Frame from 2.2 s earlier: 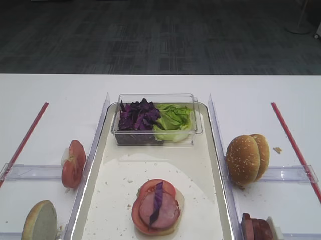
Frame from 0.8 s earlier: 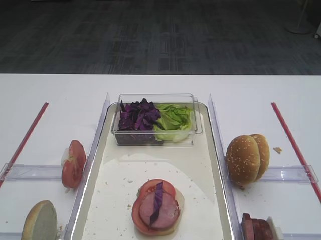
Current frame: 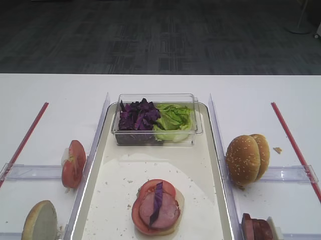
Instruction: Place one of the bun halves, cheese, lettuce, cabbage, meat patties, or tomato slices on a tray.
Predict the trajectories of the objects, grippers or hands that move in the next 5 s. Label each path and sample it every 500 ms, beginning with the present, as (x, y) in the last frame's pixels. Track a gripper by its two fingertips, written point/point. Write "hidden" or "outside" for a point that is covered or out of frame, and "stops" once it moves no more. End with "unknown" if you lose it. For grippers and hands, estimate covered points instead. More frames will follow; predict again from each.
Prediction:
robot's right gripper: outside outside outside outside outside outside outside outside (319, 147)/outside (313, 140)/outside (312, 137)/outside

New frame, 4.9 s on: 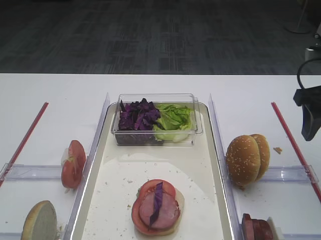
robot's right gripper: (312, 137)/outside (299, 138)/outside (265, 138)/(298, 138) (242, 138)/(274, 139) (223, 139)/(255, 139) (228, 139)/(261, 139) (220, 146)/(252, 146) (217, 146)/(248, 147) (215, 153)/(244, 153) (217, 158)/(243, 157) (226, 159)/(242, 158)

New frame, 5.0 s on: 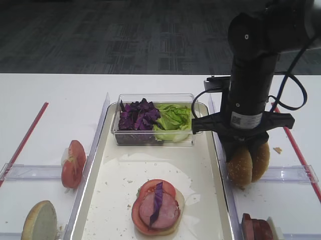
sesame bun top: (240, 161) (240, 162) (240, 162) (245, 155) (246, 151) (246, 150) (234, 156) (229, 182) (228, 197) (203, 189) (180, 182)
sesame bun top: (256, 158) (256, 158) (256, 158) (257, 153) (254, 152) (250, 153) (247, 152) (247, 152) hidden hidden (247, 152)
robot's right gripper: (226, 159)/(242, 158) (228, 160)/(243, 159) (230, 160)/(242, 159) (234, 153)/(246, 152) (235, 149)/(248, 148) (233, 146)/(246, 145) (221, 151)/(234, 150) (200, 165)/(214, 164) (223, 196)/(238, 196) (214, 188)/(229, 189) (159, 171)/(173, 173)

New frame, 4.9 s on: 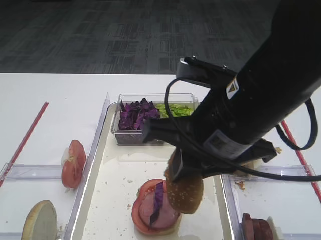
sesame bun top: (184, 182) (168, 181) (152, 180) (142, 182) (141, 185) (143, 194) (145, 199) (149, 191) (151, 194) (153, 199) (155, 197)
robot's right gripper: (171, 175)/(185, 177) (140, 189)/(153, 191) (125, 186)/(137, 189) (136, 166)/(147, 170) (132, 176)/(142, 180) (136, 188)/(146, 192) (135, 194)/(144, 198) (142, 182)/(151, 187) (142, 183)/(153, 189) (143, 189)/(158, 196) (154, 180)/(168, 188)

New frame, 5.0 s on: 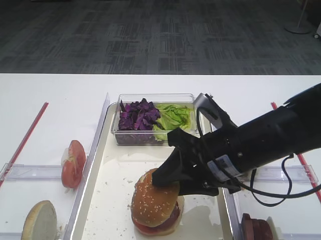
robot's right gripper: (154, 180)/(168, 188) (163, 175)/(177, 184) (177, 167)/(191, 175) (177, 167)/(191, 175) (174, 154)/(188, 163) (164, 95)/(178, 109) (160, 60)/(175, 76) (174, 74)/(190, 86) (198, 96)/(215, 100) (232, 108)/(260, 107) (253, 109)/(287, 102)

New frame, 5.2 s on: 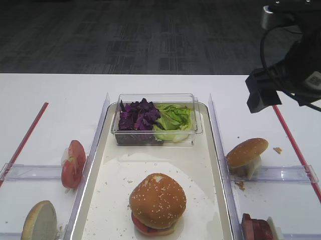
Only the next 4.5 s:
robot's right gripper: (256, 108)/(292, 102) (294, 101)/outside (312, 98)/outside (311, 101)/outside (317, 120)/outside outside outside outside outside outside

